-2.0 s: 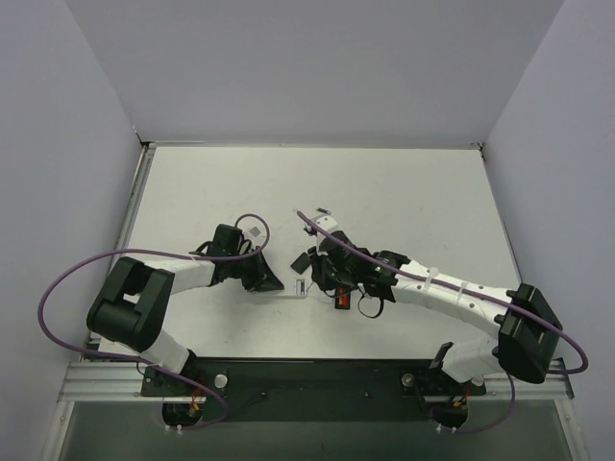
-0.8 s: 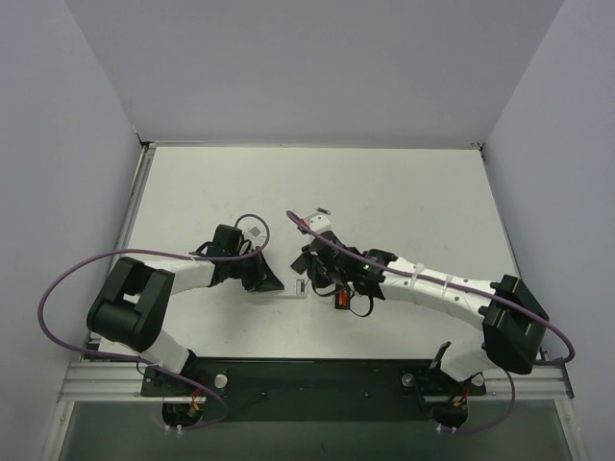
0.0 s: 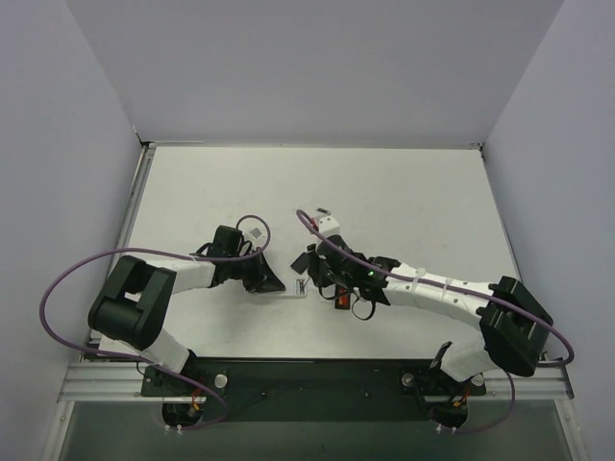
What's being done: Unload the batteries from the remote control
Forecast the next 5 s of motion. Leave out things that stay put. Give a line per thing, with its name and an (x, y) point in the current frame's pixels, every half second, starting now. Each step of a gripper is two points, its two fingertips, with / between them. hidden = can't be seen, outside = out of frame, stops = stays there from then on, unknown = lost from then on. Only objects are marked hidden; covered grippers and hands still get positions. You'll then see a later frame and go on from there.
thin screwdriver: (311, 276) (319, 270) (321, 269) (321, 268) (322, 268) (322, 270) (323, 269) (323, 268) (325, 265) (332, 268) (332, 269)
robot's left gripper: (284, 288)/(284, 288) (284, 288)/(284, 288) (284, 288)/(284, 288) (285, 289)/(285, 289) (285, 289)/(285, 289) (285, 288)/(285, 288) (285, 288)/(285, 288) (286, 289)/(286, 289) (286, 290)/(286, 290) (284, 289)/(287, 287) (284, 272)/(290, 271)
robot's right gripper: (310, 271)/(311, 270) (318, 265)/(320, 265) (322, 264)/(323, 264) (320, 264)/(321, 265) (322, 265)/(323, 266) (322, 267)/(322, 267) (322, 267)/(323, 268) (323, 266)/(323, 267) (328, 257)/(329, 257) (331, 263)/(333, 262) (335, 261)/(336, 260)

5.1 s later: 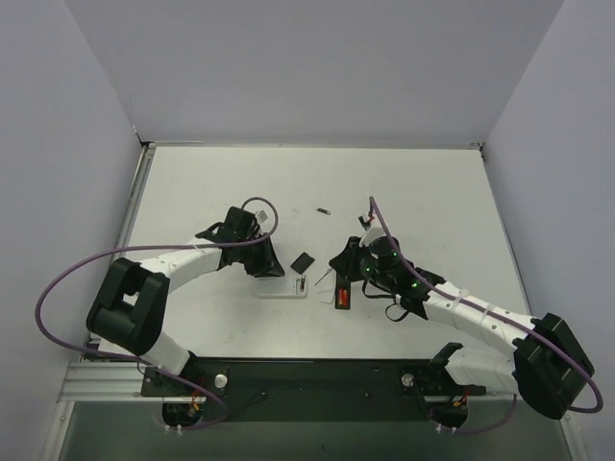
white remote control: (282, 287) (282, 287) (282, 287) (282, 287) (283, 287) (286, 286) (284, 273) (286, 249) (278, 242) (270, 240) (267, 262)
small black battery: (303, 282) (303, 282) (303, 282) (303, 282) (304, 284) (306, 284) (305, 274) (306, 257) (316, 268) (327, 282) (327, 282)
thin screwdriver: (332, 269) (324, 273) (335, 275) (348, 282) (351, 283) (353, 284) (351, 284) (351, 284) (354, 287) (357, 289) (359, 286)
robot's left gripper: (279, 274)/(284, 272) (241, 288)/(261, 272) (240, 292)/(250, 265) (251, 298)/(261, 272) (258, 298)/(266, 275) (263, 297)/(269, 277) (260, 280)/(268, 261) (260, 244)/(270, 230) (268, 234)/(278, 224) (239, 236)/(255, 224) (236, 292)/(252, 279)
robot's right gripper: (331, 261)/(333, 261) (322, 265)/(324, 265) (337, 266)/(339, 265) (349, 274)/(351, 274) (353, 276)/(354, 275) (355, 277)/(356, 277) (353, 277)/(354, 277) (352, 276)/(354, 276) (355, 281)/(356, 280) (356, 283)/(358, 282) (362, 278)/(363, 278)

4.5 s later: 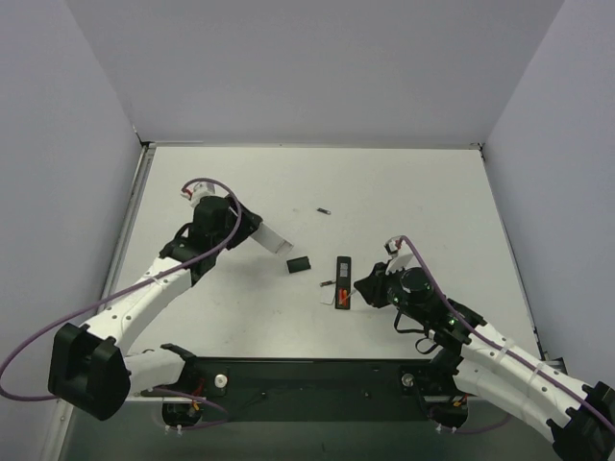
white remote control: (270, 238) (267, 261) (264, 283) (262, 296) stops
robot's left gripper: (244, 230)/(259, 217) (235, 290)/(251, 278) (238, 289)/(256, 275) (252, 266)/(268, 255) (315, 272)/(315, 272) (335, 287)/(335, 287) (336, 292)/(336, 292) stops
robot's right gripper: (356, 282)/(357, 282) (362, 279)/(363, 278) (364, 274)/(365, 274) (358, 275)/(360, 275) (355, 272)/(356, 272) (353, 276)/(355, 275) (352, 277)/(354, 277) (344, 281)/(346, 281) (349, 283)/(351, 282) (342, 283)/(344, 282) (357, 290)/(359, 290)

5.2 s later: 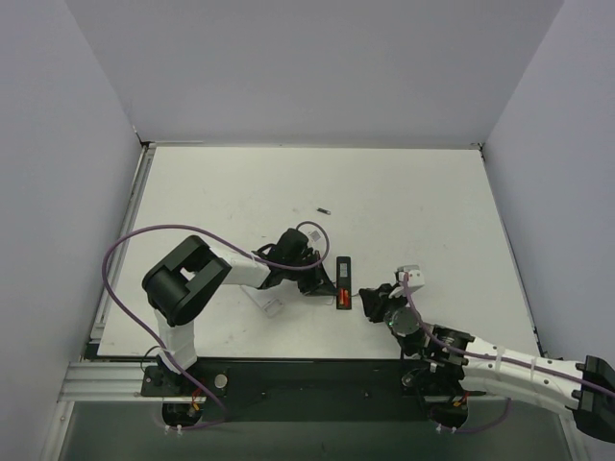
black remote control: (344, 283) (345, 284) (346, 284) (346, 283) (346, 283) (347, 283) (347, 283) (350, 281) (353, 279) stops
red-orange battery: (346, 298) (347, 298) (349, 298) (355, 296) (358, 295) stops
thin screwdriver: (362, 294) (366, 294) (367, 293) (366, 291) (368, 286) (371, 282) (370, 282) (368, 283) (369, 283) (371, 280) (372, 275)
robot's left gripper: (337, 293)/(337, 293) (336, 295)/(336, 295) (336, 297)/(336, 297) (330, 297)/(330, 297) (330, 280)/(336, 278) (337, 282)/(340, 281) (341, 289)/(341, 289) (343, 288)/(344, 287) (344, 283)/(350, 282) (345, 278)/(352, 277) (346, 276)/(353, 275)
robot's right gripper: (361, 291)/(362, 291) (366, 292)/(367, 292) (367, 289)/(369, 289) (366, 292)/(367, 293) (364, 274)/(366, 273) (373, 274)/(375, 274) (367, 276)/(368, 276) (365, 277)/(366, 276) (366, 279)/(368, 278) (372, 272)/(374, 271) (371, 267)/(373, 266)

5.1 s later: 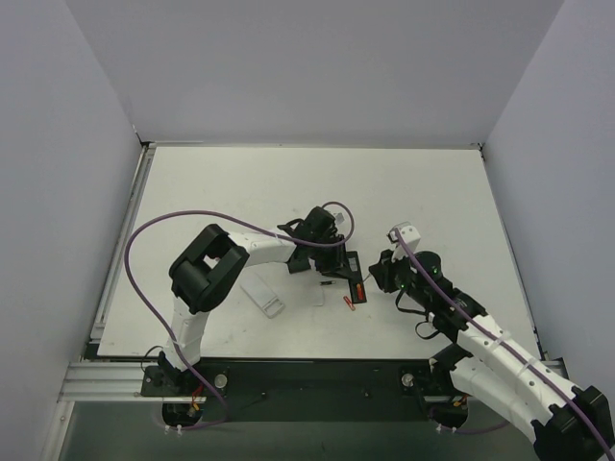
red-orange battery: (349, 303) (348, 303) (348, 303) (345, 305) (335, 311) (328, 315) stops

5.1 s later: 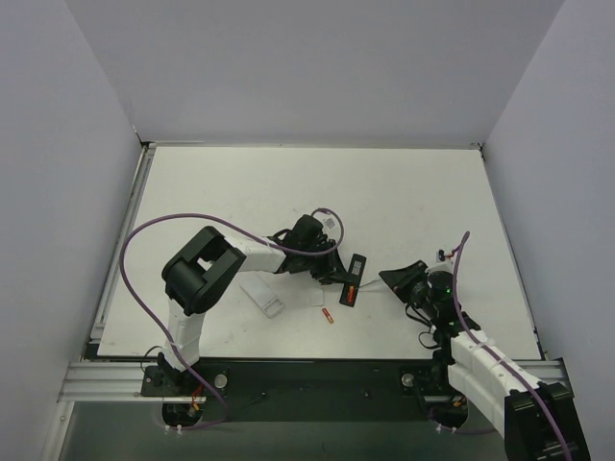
red-orange battery: (350, 294) (349, 294) (348, 295) (280, 337) (266, 356) (260, 364) stops
thin screwdriver: (381, 279) (379, 280) (377, 281) (365, 271) (356, 280) (338, 296) (324, 304) (312, 310) (311, 313) (314, 311) (305, 321)
robot's left gripper: (346, 282)/(351, 280) (346, 282)/(351, 280) (346, 283)/(351, 281) (348, 288)/(352, 286) (325, 243)/(338, 239) (238, 276)/(253, 266) (215, 319)/(228, 306) (220, 346)/(235, 336) (237, 352)/(250, 348) (247, 361)/(260, 360) (248, 338)/(261, 334)
robot's right gripper: (380, 274)/(381, 274) (377, 275)/(378, 276) (374, 276)/(375, 277) (365, 266)/(365, 266) (364, 270)/(364, 271) (334, 297)/(335, 297) (327, 292)/(327, 292) (311, 301)/(312, 301) (306, 308)/(307, 307) (314, 303)/(315, 302) (297, 323)/(298, 322)

